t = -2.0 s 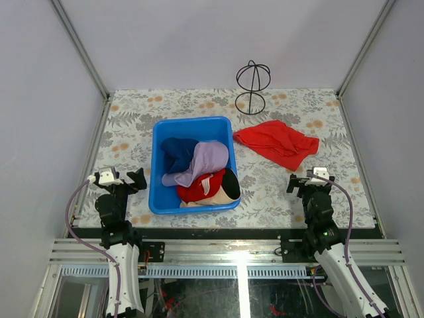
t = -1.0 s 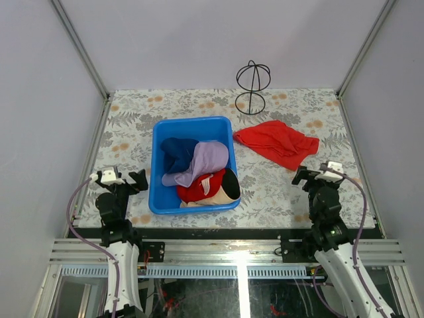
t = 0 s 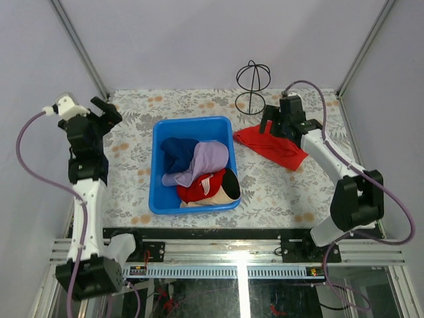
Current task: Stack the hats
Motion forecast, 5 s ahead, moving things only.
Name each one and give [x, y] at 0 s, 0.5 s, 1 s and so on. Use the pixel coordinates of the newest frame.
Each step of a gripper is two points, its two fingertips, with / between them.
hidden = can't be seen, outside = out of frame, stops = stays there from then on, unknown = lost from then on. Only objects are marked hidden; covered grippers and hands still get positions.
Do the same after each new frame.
red cloth: [277, 143] [275, 142] [295, 135] [312, 132] stops
blue plastic bin: [193, 165] [193, 165] [193, 165] [193, 165] [193, 165] [193, 165] [184, 158] [174, 134] [175, 110] [179, 111] [179, 110]
lavender bucket hat: [201, 163] [201, 163] [201, 163] [201, 163] [201, 163] [200, 163] [191, 155] [182, 132] [182, 110] [187, 114] [186, 113]
navy bucket hat: [180, 154] [180, 154] [180, 154] [180, 154] [180, 154] [179, 155] [171, 147] [171, 119] [186, 92] [190, 95] [191, 96]
red cap: [201, 186] [201, 186] [201, 186] [201, 186] [201, 186] [200, 186] [190, 177] [172, 150] [161, 120] stops
beige and black cap: [216, 191] [216, 191] [216, 191] [216, 191] [216, 191] [216, 191] [205, 182] [179, 158] [157, 131] [162, 135] [164, 136]
robot's left gripper: [94, 119]/[115, 105] [130, 113]/[146, 104] [143, 142]/[158, 133] [135, 166]/[151, 151] [137, 177]/[151, 158] [140, 182]/[151, 161] [134, 170]/[145, 149] [138, 173]/[147, 151] [134, 157]/[143, 136] [170, 157]/[170, 156] [186, 158]/[186, 158]
robot's right gripper: [262, 129]/[282, 133] [253, 139]/[270, 144] [277, 127]/[293, 134] [273, 121]/[291, 127] [231, 146]/[248, 148] [219, 148]/[233, 149] [214, 140]/[217, 140] [211, 124]/[213, 126] [200, 109]/[205, 121] [217, 87]/[228, 98] [248, 94]/[262, 103]

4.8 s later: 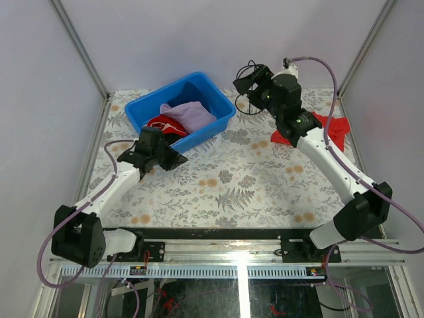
blue plastic bin: [180, 112] [176, 106] [174, 101] stops
black wire hat stand: [252, 88] [252, 88] [252, 88] [250, 87] [251, 85] [253, 93] [254, 120] [246, 147] [243, 157] stops
lavender bucket hat: [189, 116] [183, 109] [179, 103] stops
red cap: [166, 126] [157, 115] [154, 106] stops
beige and black cap: [164, 136] hidden hidden [144, 114] stops
robot's left gripper: [187, 160]/[187, 160] [176, 143]/[176, 142] [157, 134]/[161, 129] [153, 109]/[159, 100] [152, 115]/[158, 106] [148, 116]/[155, 107] [149, 116]/[156, 107] [144, 117]/[156, 103] [146, 122]/[158, 108] [149, 124]/[161, 111] [162, 100]/[172, 90]
robot's right gripper: [236, 81]/[249, 91] [270, 101]/[285, 109] [260, 78]/[273, 82] [248, 86]/[261, 88] [249, 80]/[255, 80] [256, 84]/[256, 84] [257, 115]/[257, 115] [254, 145]/[254, 145] [249, 159]/[250, 159] [245, 162]/[256, 157] [259, 157]/[274, 151]

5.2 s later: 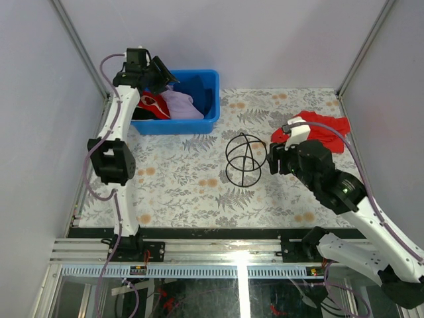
lavender bucket hat: [178, 104] [180, 105] [182, 105] [182, 104] [184, 101] [190, 80] [204, 74] [213, 76] [224, 80] [229, 96] [231, 116]
red cap: [153, 105] [154, 107] [154, 107] [155, 107] [157, 107] [162, 106] stops
robot's left gripper: [165, 88]/[173, 80] [166, 103]/[173, 94] [167, 102]/[175, 88] [168, 98]/[175, 84] [174, 99]/[174, 99] [177, 67]/[177, 66] [196, 50]/[196, 50] [202, 48]/[202, 48] [219, 54]/[219, 54] [222, 57]/[222, 57] [212, 90]/[212, 90]
robot's right gripper: [267, 155]/[282, 150] [277, 155]/[294, 150] [276, 156]/[292, 151] [274, 157]/[290, 153] [273, 158]/[289, 153] [274, 144]/[291, 139] [247, 124]/[263, 122] [269, 108]/[265, 119] [259, 99]/[252, 109] [248, 96]/[245, 100] [259, 113]/[259, 113]

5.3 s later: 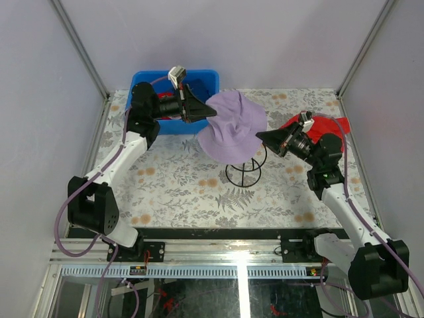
lavender bucket hat: [233, 127] [239, 144] [244, 157] [250, 157] [255, 154] [254, 155] [253, 156] [253, 156] [252, 157] [248, 161] [246, 162]
robot's left gripper: [217, 111]/[217, 111] [223, 131]/[223, 131] [224, 141]/[226, 139] [217, 140]/[222, 135] [214, 141]/[219, 136] [210, 144]/[216, 138] [210, 145]/[215, 138] [210, 143]/[214, 138] [210, 144]/[213, 139] [209, 145]/[213, 141] [209, 147]/[212, 143]
robot's right gripper: [257, 134]/[257, 134] [262, 152]/[262, 152] [266, 169]/[266, 169] [268, 172]/[268, 172] [280, 149]/[288, 157] [282, 152]/[291, 159] [277, 137]/[284, 144] [274, 133]/[277, 137] [272, 136]/[272, 136] [271, 148]/[271, 148] [270, 155]/[270, 155]

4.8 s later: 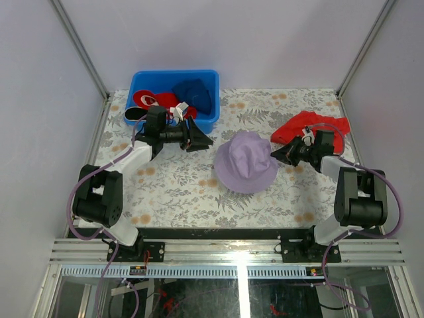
navy bucket hat: [193, 95] [193, 95] [193, 95] [193, 95] [193, 95] [193, 95] [192, 92] [191, 88] [184, 70] [195, 69] [193, 70]
robot's left gripper: [209, 146]/[213, 142] [209, 148]/[212, 144] [210, 157]/[214, 153] [212, 154]/[215, 150] [183, 98]/[192, 91] [171, 94]/[184, 85] [166, 94]/[181, 85] [178, 93]/[178, 93] [175, 56]/[175, 56] [180, 56]/[179, 56] [177, 48]/[177, 48]
robot's right gripper: [271, 154]/[271, 154] [271, 146]/[273, 149] [273, 143]/[276, 148] [273, 151]/[278, 156] [282, 146]/[294, 156] [285, 140]/[298, 151] [292, 142]/[306, 154] [297, 148]/[311, 160] [294, 130]/[308, 140] [247, 111]/[255, 108] [209, 104]/[216, 99]

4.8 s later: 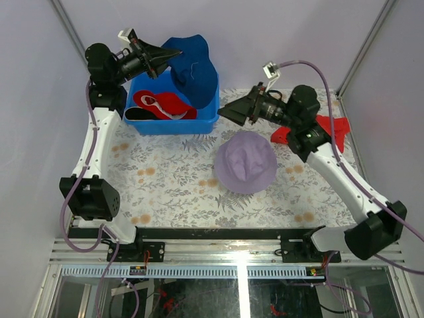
navy bucket hat: [193, 70] [193, 70] [194, 70] [195, 72] [194, 76] [202, 83] [186, 61] [198, 82] [200, 79] [204, 73] [203, 74]
robot's left gripper: [178, 51]/[178, 51] [177, 50]/[177, 50] [177, 49]/[177, 49] [179, 51]/[178, 50] [178, 54]/[178, 53] [182, 71]/[173, 45] [162, 93]/[156, 69] [170, 121]/[157, 96] [189, 101]/[171, 75] [194, 98]/[176, 73] [196, 93]/[183, 73]
robot's right gripper: [218, 110]/[225, 105] [200, 99]/[207, 94] [208, 114]/[218, 108] [196, 119]/[206, 114] [193, 107]/[200, 103] [199, 94]/[199, 94] [186, 65]/[186, 65] [195, 82]/[195, 82] [197, 80]/[197, 80] [201, 80]/[201, 80] [201, 92]/[201, 92]

